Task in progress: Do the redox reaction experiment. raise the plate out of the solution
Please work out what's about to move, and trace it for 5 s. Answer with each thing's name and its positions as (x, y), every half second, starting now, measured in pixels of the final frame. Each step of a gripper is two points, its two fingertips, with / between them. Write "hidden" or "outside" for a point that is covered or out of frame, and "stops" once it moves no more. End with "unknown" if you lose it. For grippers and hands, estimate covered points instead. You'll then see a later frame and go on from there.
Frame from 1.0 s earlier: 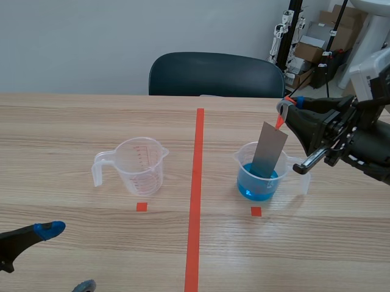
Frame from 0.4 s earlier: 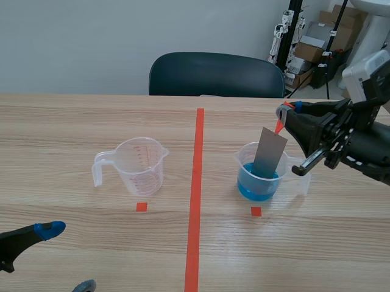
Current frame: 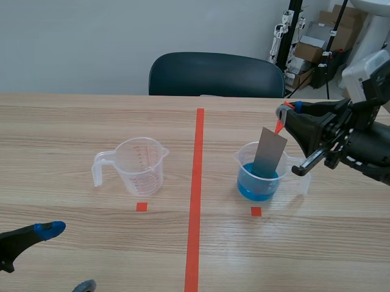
metal plate with orange tab: (266, 160) (275, 146) (283, 130) (294, 108) (301, 87) (300, 75) (285, 86) (286, 72) (279, 78) (277, 76) (277, 74)
robot's left gripper: (62, 234)/(86, 284) (66, 238)/(90, 287) (65, 238)/(89, 286) (62, 234)/(85, 284) (59, 231)/(82, 282) outside (6, 199)/(6, 199) (100, 150)/(100, 150) (184, 137)/(184, 137) (226, 135)/(226, 135) (229, 130)/(229, 130)
robot's right gripper: (288, 109)/(289, 108) (291, 94)/(292, 94) (313, 66)/(314, 65) (327, 35)/(328, 35) outside outside outside outside outside outside outside

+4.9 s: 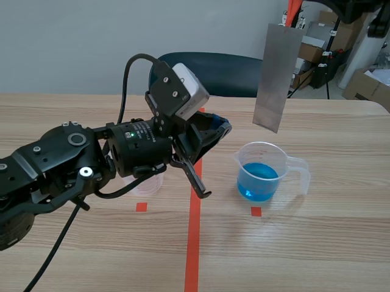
metal plate with orange tab: (277, 74) (277, 74) (277, 80) (276, 82) stops
robot's left gripper: (227, 128)/(227, 128) (245, 132)/(245, 132) (241, 138)/(241, 138) stops

